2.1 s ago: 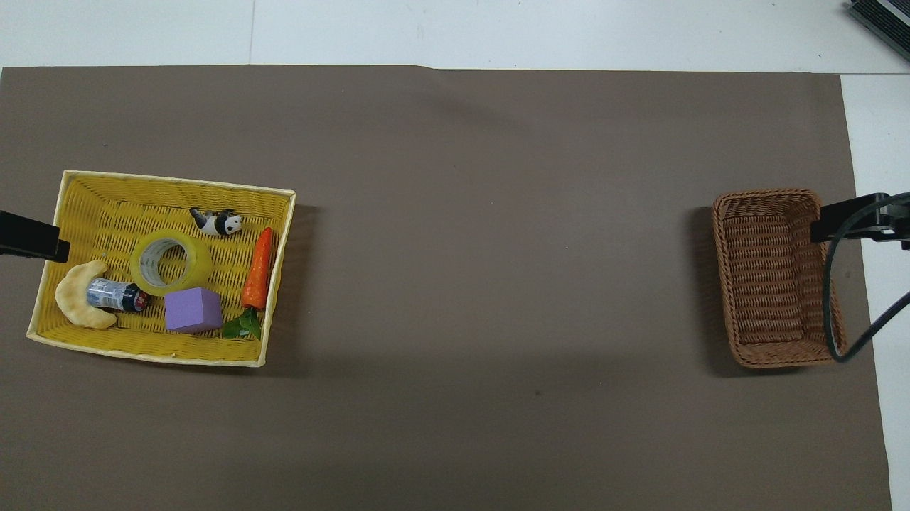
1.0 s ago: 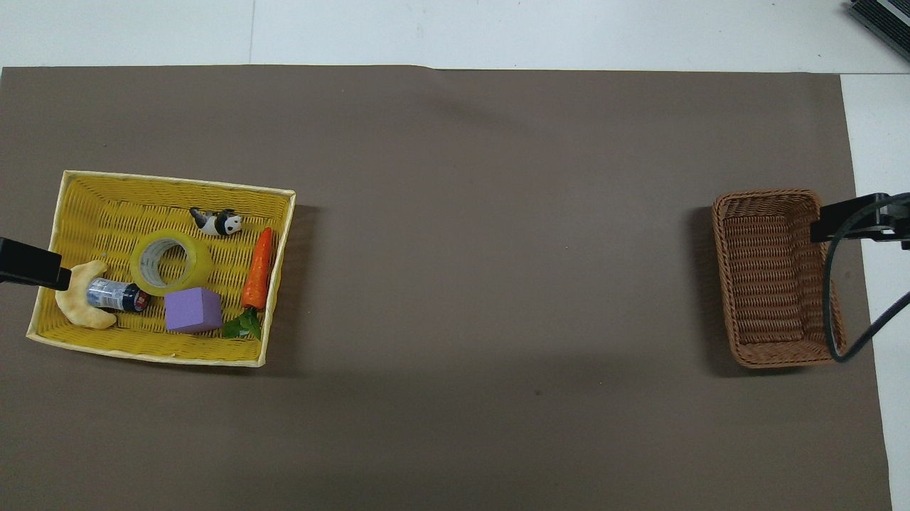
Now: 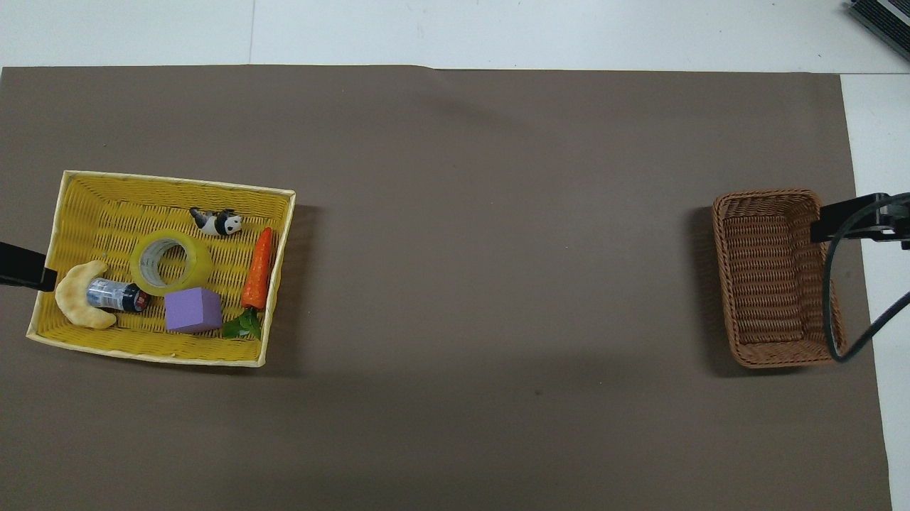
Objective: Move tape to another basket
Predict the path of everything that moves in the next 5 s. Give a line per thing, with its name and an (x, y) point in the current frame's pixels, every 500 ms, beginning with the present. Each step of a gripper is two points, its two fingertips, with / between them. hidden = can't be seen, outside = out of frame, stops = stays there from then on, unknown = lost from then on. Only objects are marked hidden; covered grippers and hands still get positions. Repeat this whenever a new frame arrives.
yellow tape roll: (171, 263) (171, 263) (171, 263) (171, 263) (171, 263) (171, 263) (171, 261) (168, 253) (180, 240) (247, 240) (331, 256)
robot's left gripper: (45, 280)/outside (45, 274)/outside (63, 227)/outside (107, 212)/(45, 214) (132, 230)/(78, 226) (153, 244)/(102, 241) (163, 257)/(121, 253) (149, 253)/(137, 252) (142, 236)/(130, 237) (212, 241)/(198, 244) (312, 267)/(298, 272)

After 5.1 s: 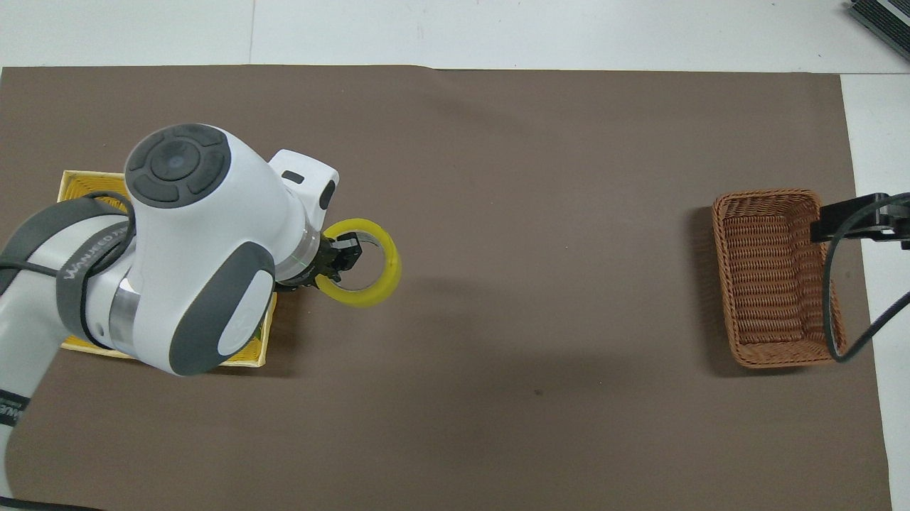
yellow tape roll: (357, 263) (429, 288) (431, 288) (433, 289) (439, 290) (454, 295) (469, 295) (475, 289) (476, 298) (478, 309) (508, 297)
robot's left gripper: (336, 274)/(322, 279) (401, 297)/(387, 302) (404, 299)/(390, 304) (406, 297)/(392, 302) (407, 300)/(393, 305) (432, 305)/(418, 310) (437, 307)/(423, 312) (448, 299)/(434, 306) (451, 302)/(437, 309) (454, 274)/(404, 300) (393, 256)/(326, 289)
robot's right gripper: (904, 239)/(819, 232) (857, 252)/(777, 249) (724, 281)/(656, 289) (617, 295)/(557, 309) (567, 302)/(511, 307) (530, 297)/(476, 297) (534, 295)/(480, 294) (536, 294)/(484, 303) (516, 299)/(491, 303) (511, 304)/(496, 306) (517, 300)/(502, 302)

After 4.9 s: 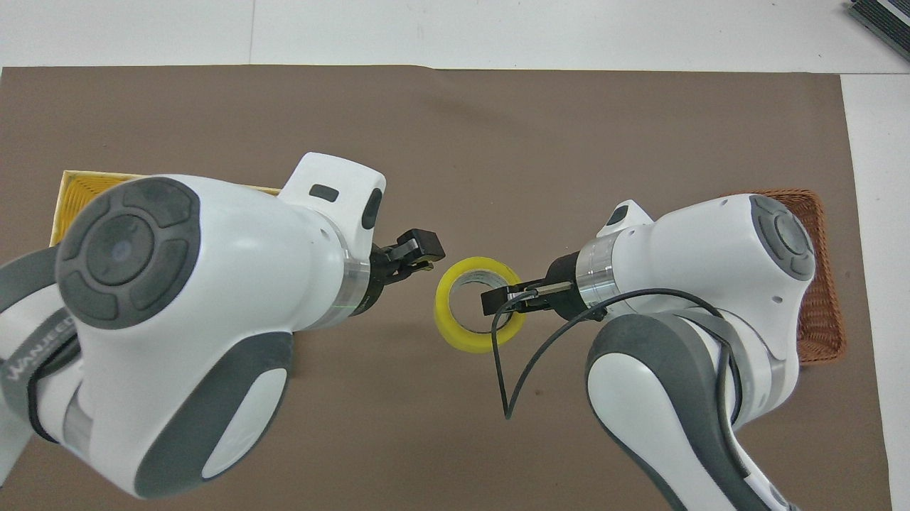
yellow tape roll: (481, 304) (577, 280) (772, 288) (818, 280) (786, 251) (775, 258) stops
robot's left gripper: (424, 260)/(358, 294) (293, 237)/(225, 261) (171, 230)/(102, 241) (123, 260)/(44, 259) (109, 259)/(29, 259) (78, 259)/outside stops
robot's right gripper: (512, 304)/(497, 305) (604, 281)/(590, 282) (795, 288)/(780, 289) (842, 277)/(828, 279) (811, 250)/(798, 252) (797, 257)/(784, 258) (812, 254)/(777, 259) (830, 235)/(781, 240) (794, 247)/(731, 243) (877, 261)/(795, 252) (904, 256)/(820, 254)

